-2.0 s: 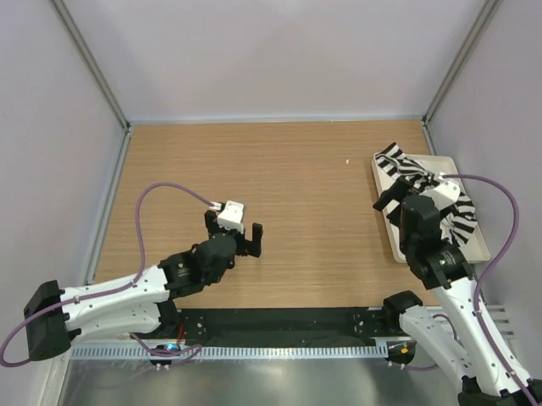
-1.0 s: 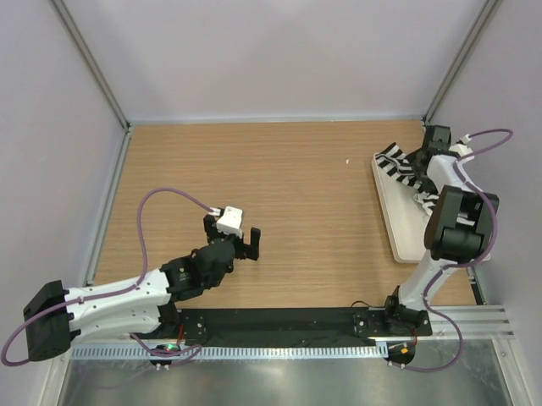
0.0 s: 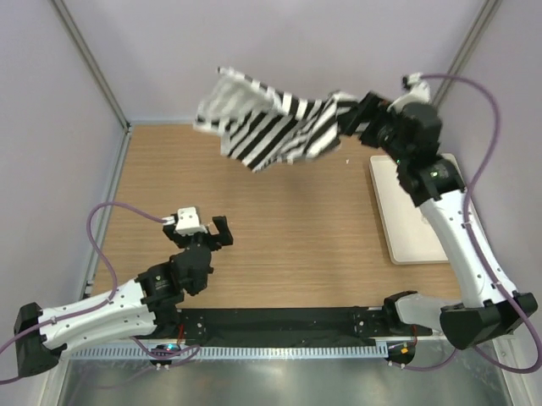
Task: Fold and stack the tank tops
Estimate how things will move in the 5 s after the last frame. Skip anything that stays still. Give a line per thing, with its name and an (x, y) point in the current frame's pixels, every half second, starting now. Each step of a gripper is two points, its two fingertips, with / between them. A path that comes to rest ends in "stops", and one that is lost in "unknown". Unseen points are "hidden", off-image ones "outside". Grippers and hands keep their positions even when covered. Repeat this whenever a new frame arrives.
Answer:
black and white striped tank top: (271, 123) (273, 196) (274, 206) (275, 215) (276, 216) (279, 219) stops
robot's left gripper: (192, 220)/(224, 215) (192, 223)/(224, 220) (202, 214)/(232, 210) (200, 220)/(230, 216) (206, 221)/(236, 219) (253, 197)/(277, 198) (271, 210)/(289, 217) (265, 211)/(265, 211) (251, 202)/(253, 202) (255, 203)/(259, 203) (263, 206)/(276, 209)
robot's right gripper: (338, 116)/(363, 125) (328, 206)/(347, 211) (317, 221)/(331, 221) (313, 218)/(324, 216) (318, 218)/(318, 218) (321, 214)/(321, 214) (322, 224)/(323, 223) (320, 226)/(322, 226) (312, 232)/(321, 231) (318, 234)/(319, 234) (321, 230)/(321, 230)

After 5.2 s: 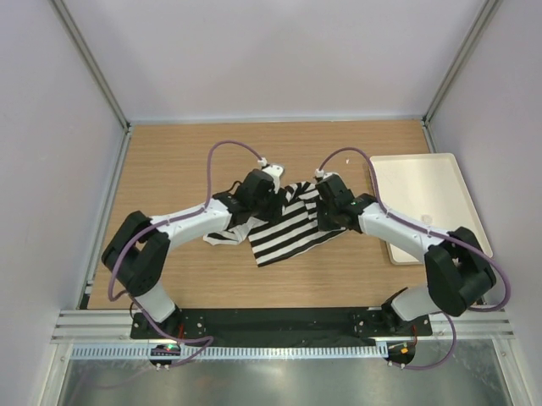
black and white striped tank top: (278, 222) (277, 222) (276, 222) (277, 222) (277, 222) (274, 205) (265, 194) (264, 216) (287, 233) (300, 216) (295, 210)
robot's left gripper: (267, 209)/(282, 214) (278, 208)/(280, 210) (264, 202)/(279, 209) (280, 205)/(290, 213) (275, 205)/(277, 206) (244, 171)/(244, 171) (212, 153)/(212, 153) (185, 190)/(185, 190) (246, 183)/(255, 183) (224, 171)/(244, 167) (208, 185)/(220, 181)
robot's right gripper: (321, 225)/(321, 225) (324, 224)/(325, 224) (329, 220)/(329, 220) (332, 216)/(333, 217) (332, 216)/(332, 216) (346, 193)/(346, 193) (353, 152)/(353, 153) (366, 175)/(366, 175) (350, 166)/(351, 166) (359, 148)/(359, 149) (356, 150)/(356, 151)

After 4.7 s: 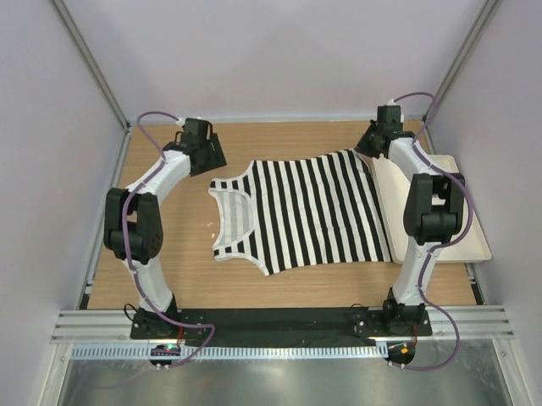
black and white striped tank top: (302, 211) (290, 209) (278, 207) (272, 203) (271, 199) (271, 198) (271, 198) (271, 198) (271, 198) (271, 200) (271, 204)
robot's left gripper: (206, 171)/(224, 165) (209, 187)/(218, 183) (192, 185)/(192, 185) (185, 161)/(188, 159) (203, 135)/(217, 131) (223, 146)/(234, 144) (227, 146)/(238, 145) (233, 146)/(234, 146) (233, 147)/(234, 147) (232, 153)/(232, 153) (230, 158)/(230, 158)
robot's right gripper: (357, 149)/(358, 150) (354, 149)/(355, 150) (341, 146)/(341, 147) (334, 140)/(334, 140) (333, 140)/(333, 140) (330, 140)/(330, 140) (329, 142)/(329, 142) (329, 141)/(329, 142) (331, 141)/(331, 142) (334, 149)/(335, 149) (340, 156)/(340, 156)

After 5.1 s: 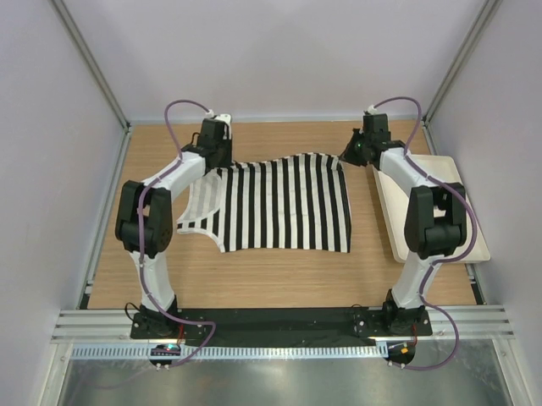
robot's left gripper: (229, 161)/(229, 161) (227, 176)/(227, 176) (229, 176)/(229, 176) (229, 194)/(231, 194) (222, 202)/(234, 202) (219, 191)/(226, 188) (210, 182)/(216, 180) (195, 186)/(209, 180) (185, 223)/(204, 209) (204, 238)/(219, 223) (213, 249)/(229, 235)
robot's right gripper: (341, 159)/(341, 159) (343, 171)/(343, 171) (345, 176)/(346, 176) (346, 198)/(348, 198) (347, 189)/(359, 194) (342, 178)/(351, 182) (342, 175)/(344, 176) (339, 168)/(352, 175) (345, 203)/(358, 208) (340, 236)/(350, 241) (344, 236)/(347, 238)

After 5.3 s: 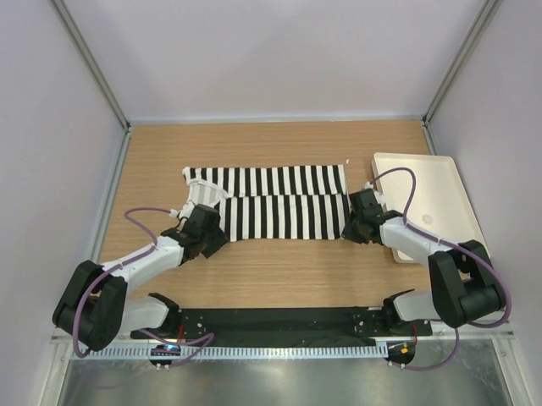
black and white striped tank top: (268, 203) (268, 203) (268, 202) (267, 198) (267, 193) (267, 192) (267, 189) (267, 189) (268, 189) (270, 191) (270, 195)
robot's left gripper: (219, 247)/(228, 239) (225, 239)/(227, 237) (225, 236)/(225, 235) (224, 216)/(224, 216) (222, 200)/(222, 200) (225, 190)/(225, 189) (228, 186)/(228, 186) (222, 185)/(233, 179) (213, 179)/(231, 169) stops
robot's right gripper: (345, 236)/(346, 236) (346, 237)/(346, 237) (347, 231)/(347, 231) (343, 208)/(343, 208) (347, 194)/(347, 194) (345, 186)/(346, 186) (345, 180)/(345, 180) (344, 172)/(356, 177) (342, 187)/(353, 192) (349, 206)/(350, 206) (349, 217)/(349, 217)

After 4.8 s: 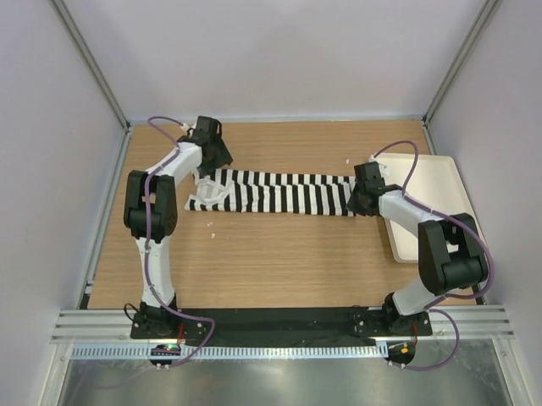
black and white striped tank top: (273, 193) (267, 197) (259, 197) (264, 201) (268, 204) (271, 205) (286, 214) (273, 222) (273, 221) (274, 219) (279, 211)
robot's left gripper: (212, 173)/(228, 164) (218, 166)/(230, 159) (235, 149)/(256, 139) (203, 152)/(227, 136) (197, 214)/(218, 198) (204, 212)/(223, 196) (228, 181)/(241, 170) (248, 155)/(259, 146) (232, 180)/(245, 171) (239, 218)/(250, 212) (241, 235)/(253, 232)
robot's right gripper: (353, 209)/(353, 209) (335, 233)/(335, 233) (282, 253)/(294, 252) (281, 195)/(291, 195) (283, 193)/(294, 192) (296, 198)/(296, 198) (310, 217)/(312, 218) (290, 230)/(299, 232) (290, 197)/(298, 201) (295, 177)/(296, 177) (301, 170)/(308, 175)

